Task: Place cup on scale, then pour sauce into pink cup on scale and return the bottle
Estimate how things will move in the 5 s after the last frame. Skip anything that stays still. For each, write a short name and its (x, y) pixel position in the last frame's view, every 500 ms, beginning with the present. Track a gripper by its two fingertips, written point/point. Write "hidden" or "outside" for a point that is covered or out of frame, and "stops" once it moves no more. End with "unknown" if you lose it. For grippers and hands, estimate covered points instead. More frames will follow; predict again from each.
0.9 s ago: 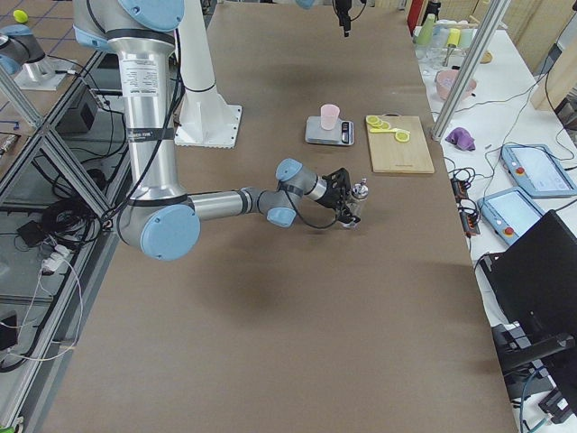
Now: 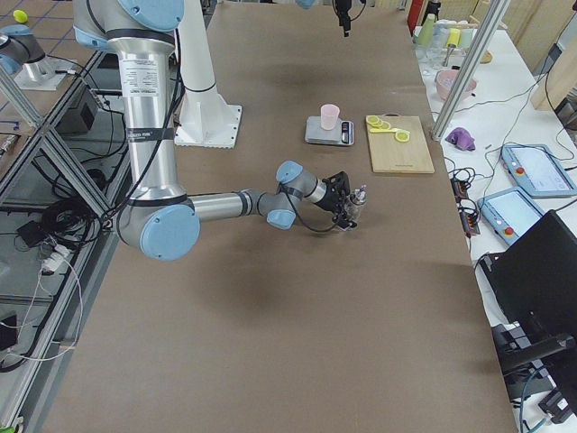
robot's left gripper: (340, 28)/(344, 38) (340, 27)/(344, 37) (340, 27)/(344, 37) (340, 27)/(344, 37) (340, 26)/(344, 36) (342, 20)/(346, 30) outside/(343, 8) outside outside outside outside
robot's right gripper: (353, 208)/(355, 225) (344, 207)/(347, 227) (327, 213)/(329, 235) (302, 217)/(304, 240) (308, 224)/(311, 251) (327, 224)/(332, 251) (325, 218)/(331, 246) (320, 245)/(324, 275) (306, 273)/(306, 305) (307, 276)/(307, 309) (311, 274)/(311, 306)

